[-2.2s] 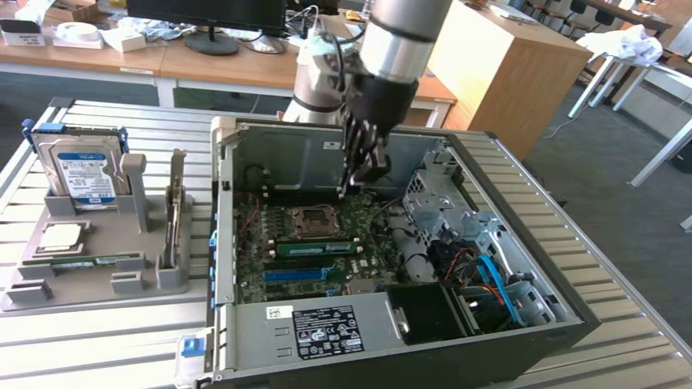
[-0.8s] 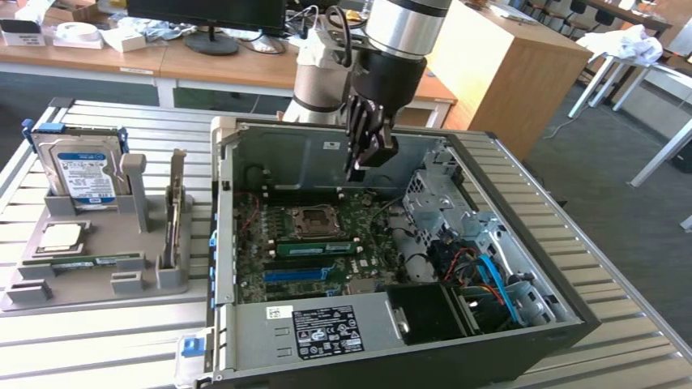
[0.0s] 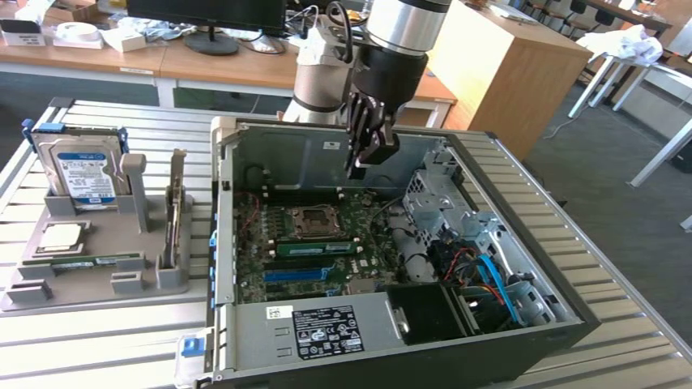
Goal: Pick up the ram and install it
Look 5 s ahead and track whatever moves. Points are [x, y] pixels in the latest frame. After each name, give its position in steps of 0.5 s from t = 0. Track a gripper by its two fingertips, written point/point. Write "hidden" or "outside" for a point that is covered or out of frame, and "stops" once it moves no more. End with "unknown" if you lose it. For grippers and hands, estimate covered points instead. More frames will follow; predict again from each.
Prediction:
gripper: [352, 171]/[354, 177] [352, 171]/[354, 177] [352, 171]/[354, 177] [353, 174]/[353, 174] [353, 174]/[353, 174] [353, 174]/[353, 174] [354, 174]/[354, 174] [359, 174]/[359, 174] [366, 175]/[366, 175] [373, 175]/[373, 175] [374, 175]/[374, 175]

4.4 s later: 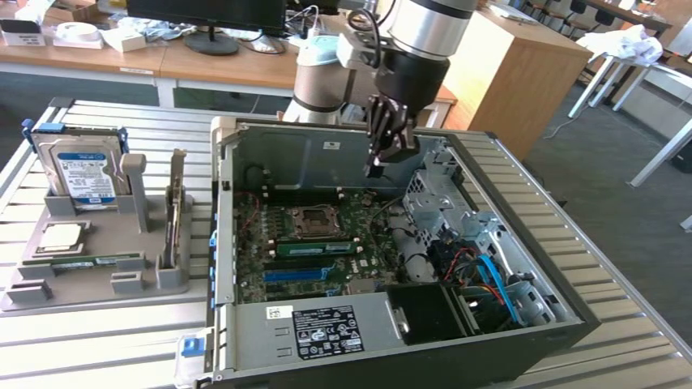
gripper: [372, 175]/[372, 175] [374, 175]/[374, 175] [374, 175]/[374, 175] [373, 176]/[373, 176] [371, 180]/[372, 180] [370, 184]/[370, 184] [368, 187]/[369, 187] [367, 190]/[367, 190] [366, 192]/[366, 192] stops

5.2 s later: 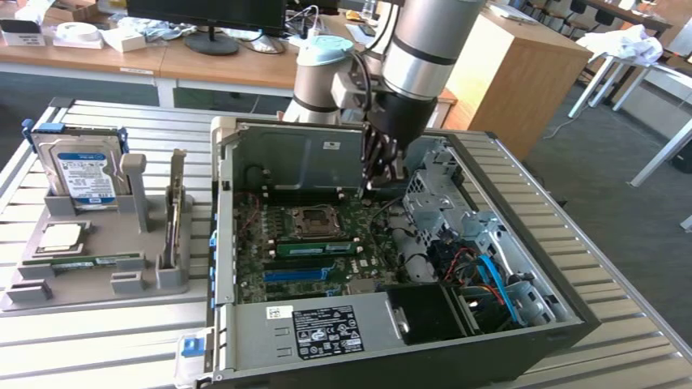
gripper: [365, 196]/[365, 197] [364, 198]/[364, 198] [364, 200]/[364, 200] [363, 202]/[363, 202] [362, 204]/[362, 204] [362, 206]/[362, 206] [361, 208]/[361, 208] [361, 209]/[361, 209] stops

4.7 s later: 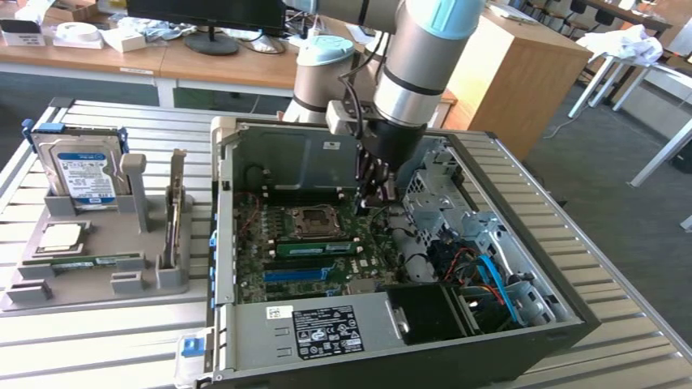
gripper: [359, 213]/[359, 213] [359, 215]/[359, 215] [358, 217]/[358, 217] [357, 219]/[357, 219] [357, 221]/[357, 221] [356, 222]/[356, 223] [356, 224]/[356, 224] stops

